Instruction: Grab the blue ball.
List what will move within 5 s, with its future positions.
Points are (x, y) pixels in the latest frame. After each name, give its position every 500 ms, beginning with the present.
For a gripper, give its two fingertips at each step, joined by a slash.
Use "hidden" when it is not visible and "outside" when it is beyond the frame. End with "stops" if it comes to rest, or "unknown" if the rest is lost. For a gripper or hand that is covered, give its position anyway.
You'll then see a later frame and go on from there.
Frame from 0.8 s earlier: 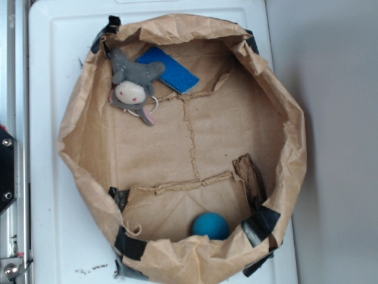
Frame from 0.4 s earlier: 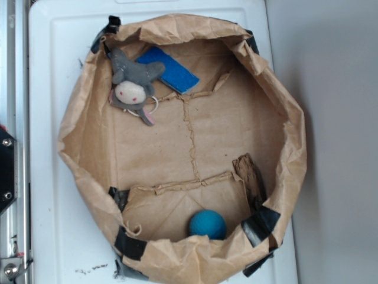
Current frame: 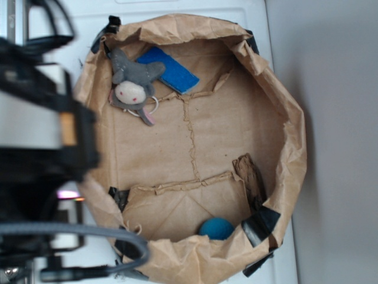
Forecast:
blue ball: (217, 236) (217, 236) (217, 236) (217, 236) (217, 236) (217, 238) (218, 240) (222, 242) (212, 227) hidden hidden
black robot gripper: outside (242, 145)/(189, 127) (228, 123)/(177, 106) (204, 135)/(158, 117) (212, 176)/(169, 158) (223, 202)/(182, 183) (231, 220)/(190, 204) (240, 239)/(202, 230) (229, 230)/(193, 217) (207, 177)/(169, 162) (192, 130)/(151, 115)

